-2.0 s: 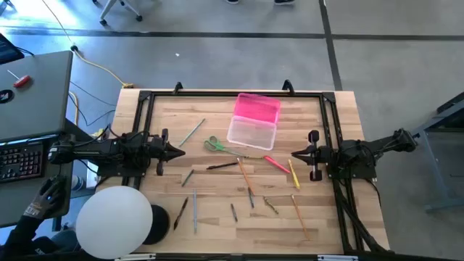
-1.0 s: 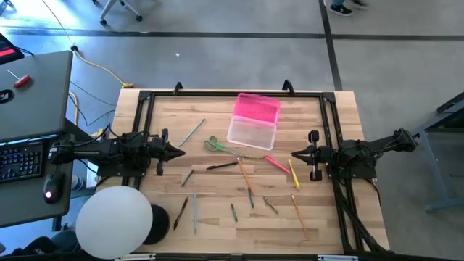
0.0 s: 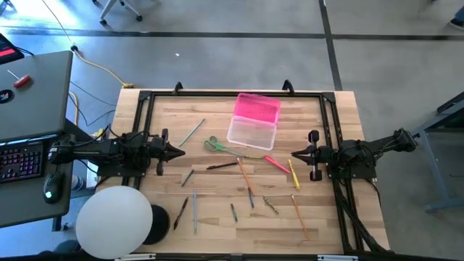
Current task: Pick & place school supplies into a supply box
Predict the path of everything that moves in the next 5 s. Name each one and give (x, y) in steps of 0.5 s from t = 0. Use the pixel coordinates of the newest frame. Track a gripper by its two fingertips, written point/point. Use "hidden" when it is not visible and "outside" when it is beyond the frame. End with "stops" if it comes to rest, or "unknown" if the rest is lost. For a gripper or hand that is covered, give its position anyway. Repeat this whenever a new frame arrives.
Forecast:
robot's left gripper: (185, 153)/(185, 155) (185, 153)/(185, 155) (185, 153)/(185, 155) (185, 153)/(185, 155) (185, 153)/(185, 155) (185, 150)/(185, 151) (185, 153)/(185, 155) (185, 153)/(185, 154) (182, 130)/(185, 136) (185, 113)/(190, 119) (191, 118)/(197, 124)

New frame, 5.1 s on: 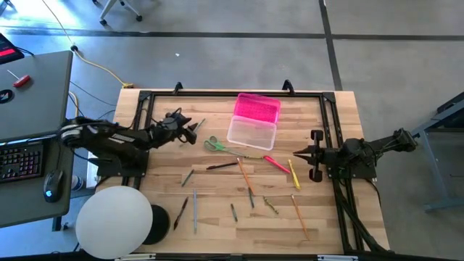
light teal pencil: (192, 133) (192, 133) (192, 133) (192, 132) (195, 130) (213, 130) (240, 133) (249, 135) stops
robot's left gripper: (192, 119)/(198, 124) (193, 125)/(199, 130) (193, 125)/(198, 128) (194, 126)/(195, 127) (198, 124)/(198, 124) (220, 120)/(220, 121) (255, 126)/(255, 126) (262, 132)/(262, 133) (262, 128)/(263, 133) (266, 104)/(267, 111) (245, 86)/(248, 92)
robot's right gripper: (293, 154)/(293, 154) (292, 154)/(292, 154) (292, 154)/(292, 154) (292, 154)/(292, 154) (292, 154)/(292, 154) (292, 154)/(292, 154) (292, 153)/(292, 153) (292, 154)/(292, 154) (294, 151)/(294, 151) (302, 143)/(302, 143) (306, 131)/(306, 131)

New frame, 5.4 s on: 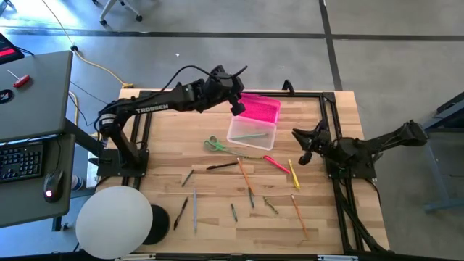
robot's left gripper: (240, 82)/(243, 88) (239, 78)/(243, 85) (239, 79)/(243, 85) (239, 80)/(243, 86) (239, 80)/(243, 86) (239, 80)/(243, 86) (239, 80)/(243, 86) (239, 80)/(243, 86) (239, 79)/(243, 85) (239, 78)/(242, 84) (233, 60)/(237, 67)
robot's right gripper: (291, 133)/(292, 131) (279, 151)/(282, 148) (285, 167)/(287, 165) (290, 166)/(293, 164) (290, 162)/(292, 161) (291, 153)/(291, 153) (292, 146)/(295, 144) (293, 145)/(296, 143) (292, 146)/(295, 144) (289, 145)/(290, 144) (265, 136)/(265, 136)

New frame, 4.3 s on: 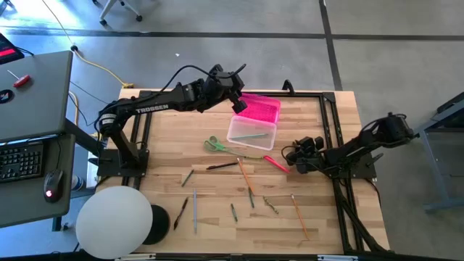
pink pen: (277, 164) (277, 164) (277, 164) (277, 164) (277, 164) (277, 164) (277, 164) (277, 164) (277, 164) (274, 166) (268, 144)
robot's left gripper: (239, 79)/(243, 85) (232, 66)/(237, 72) (232, 57)/(236, 64) (227, 66)/(231, 73) (223, 65)/(228, 72) (224, 67)/(228, 73) (226, 68)/(230, 75) (226, 68)/(230, 75) (226, 68)/(230, 75) (227, 67)/(231, 74) (228, 65)/(233, 72)
robot's right gripper: (292, 145)/(293, 144) (277, 141)/(277, 141) (245, 130)/(245, 130) (234, 128)/(235, 126) (237, 123)/(238, 120) (264, 152)/(265, 149) (274, 165)/(275, 163) (274, 167)/(276, 164) (277, 165)/(278, 163) (272, 168)/(272, 168) (266, 144)/(266, 144)

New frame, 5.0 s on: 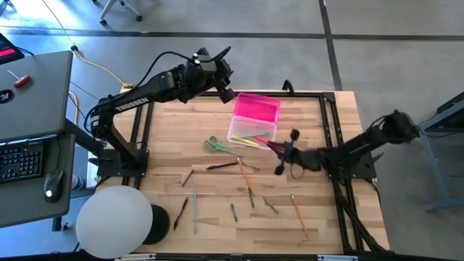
pink pen: (268, 144) (254, 128) (250, 127) (246, 125) stops
orange pencil: (300, 217) (300, 217) (300, 217) (300, 217) (300, 217) (300, 217) (303, 213) (307, 210) (303, 201) (298, 193) (297, 193)
clear box with pink lid: (254, 121) (254, 121) (249, 120) (244, 118) stops
robot's right gripper: (266, 144)/(266, 144) (250, 130)/(251, 129) (245, 126)/(246, 123) (258, 137)/(259, 133) (287, 187)/(289, 183) (293, 203)/(296, 200) (290, 196)/(293, 193) (290, 193)/(291, 192) (281, 188)/(282, 188) (274, 186)/(275, 183) (275, 186)/(275, 183)

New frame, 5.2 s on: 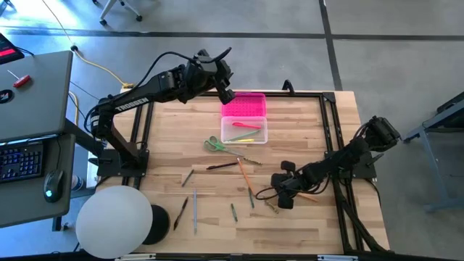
orange pencil: (297, 193) (294, 189) (273, 165) (251, 141) (243, 131) stops
robot's left gripper: (228, 67)/(232, 74) (227, 65)/(231, 72) (220, 58)/(225, 64) (201, 46)/(206, 52) (200, 53)/(206, 59) (200, 53)/(205, 59) (201, 55)/(207, 61) (201, 56)/(207, 62) (203, 57)/(209, 63) (208, 61)/(213, 67) (208, 62)/(214, 67)
robot's right gripper: (276, 186)/(276, 184) (273, 184)/(273, 184) (255, 158)/(255, 158) (231, 131)/(231, 131) (226, 133)/(226, 133) (227, 131)/(226, 126) (245, 164)/(245, 159) (257, 195)/(258, 190) (255, 209)/(257, 204) (262, 203)/(264, 199) (265, 203)/(266, 200)

